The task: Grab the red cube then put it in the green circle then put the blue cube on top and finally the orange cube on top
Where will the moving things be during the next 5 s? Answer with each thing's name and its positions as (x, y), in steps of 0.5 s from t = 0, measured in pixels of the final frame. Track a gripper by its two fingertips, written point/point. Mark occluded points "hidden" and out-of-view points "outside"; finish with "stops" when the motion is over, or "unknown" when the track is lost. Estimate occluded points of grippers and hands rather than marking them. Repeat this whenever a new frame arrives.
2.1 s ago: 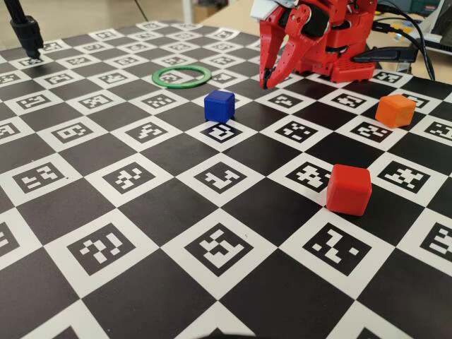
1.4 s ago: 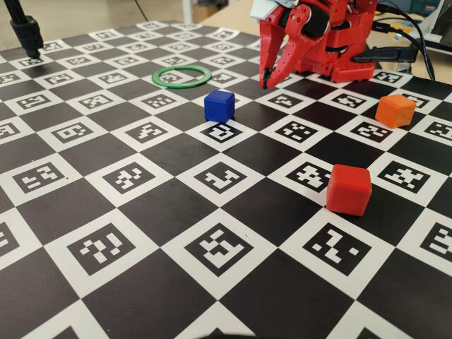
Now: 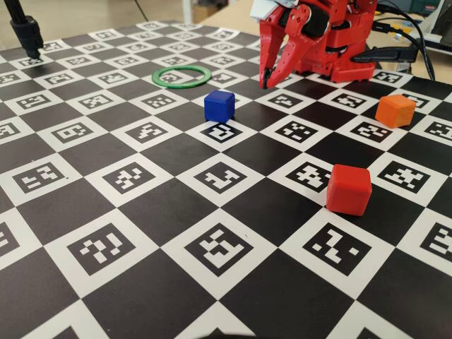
red robot gripper: (269, 87)/(263, 88) (272, 88)/(266, 89) outside outside outside outside outside outside outside (335, 177)/(386, 148) (319, 211)/(373, 175)

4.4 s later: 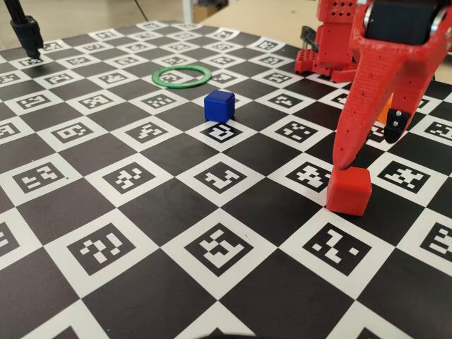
red cube: (349, 190) (349, 190) (349, 190) (349, 190) (349, 190) (349, 190) (349, 190) (349, 190) (348, 189) (351, 161) (317, 75)
red robot gripper: (341, 167)/(391, 141) (320, 206)/(374, 171) (311, 222)/(367, 184) (306, 225)/(361, 186) (310, 229)/(357, 187) (326, 235)/(355, 186) (347, 241)/(355, 187) (364, 245)/(355, 188) (363, 228)/(354, 188) (362, 191)/(357, 159) (326, 99)/(328, 81)

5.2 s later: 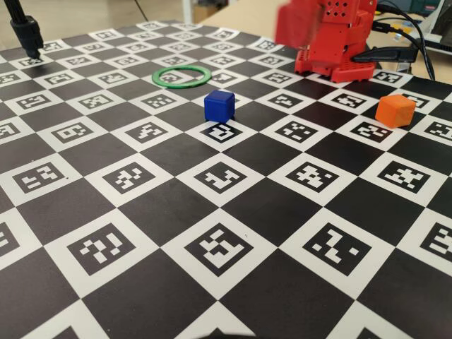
red cube: (294, 27) (251, 18) (209, 9) (183, 12) (180, 34) (184, 51) (187, 63) (186, 66) (184, 66) stops
red robot gripper: (302, 48)/(309, 39) (253, 35)/(266, 28) (203, 22)/(223, 18) (171, 23)/(196, 19) (167, 46)/(192, 42) (172, 63)/(195, 58) (177, 75)/(199, 69) (176, 79)/(197, 73) (173, 80)/(195, 74) (165, 81)/(195, 75) (153, 80)/(195, 76)

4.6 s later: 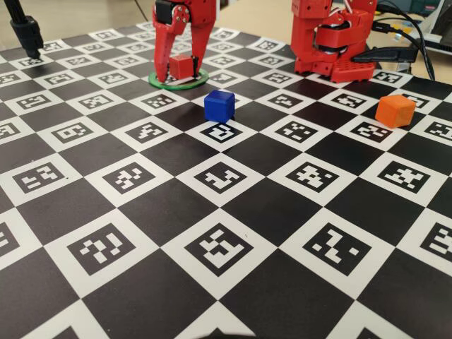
red robot gripper: (162, 82)/(195, 76) (150, 80)/(195, 76) (148, 73)/(194, 68) (146, 67)/(194, 61) (145, 61)/(194, 55) outside outside outside (169, 51)/(235, 44) (177, 88)/(238, 77) (181, 107)/(240, 96)

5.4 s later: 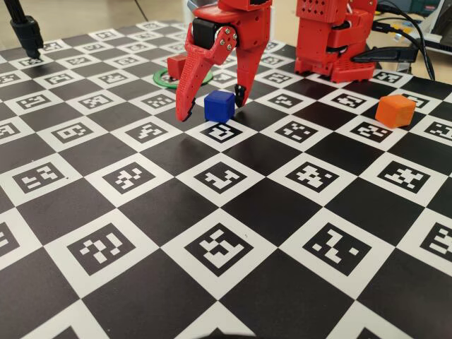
blue cube: (220, 107) (220, 107) (220, 107) (220, 107) (220, 107) (220, 106) (218, 97) (209, 57) (200, 17) hidden hidden
red robot gripper: (182, 121)/(239, 107) (183, 123)/(238, 108) (189, 126)/(233, 107) (195, 128)/(230, 108) (202, 130)/(228, 109) (208, 126)/(227, 108) (211, 115)/(224, 100) (199, 74)/(216, 61) (187, 32)/(209, 22) outside outside

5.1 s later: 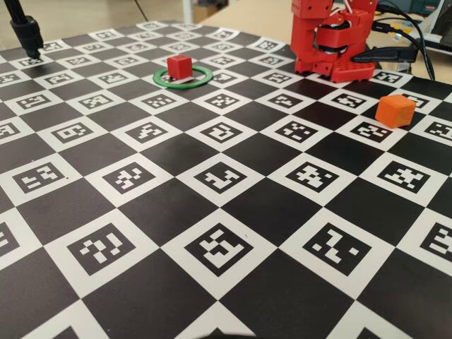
blue cube: hidden (168, 1) (174, 20) (178, 35) (179, 42) (179, 45) stops
red robot gripper: outside (153, 9)/(179, 5) (160, 30)/(185, 25) (165, 47)/(189, 41) (165, 55)/(189, 48) (166, 57)/(190, 51) (163, 60)/(191, 53) (152, 62)/(191, 55) (146, 60)/(194, 55) (146, 51)/(195, 46) (141, 37)/(192, 32)

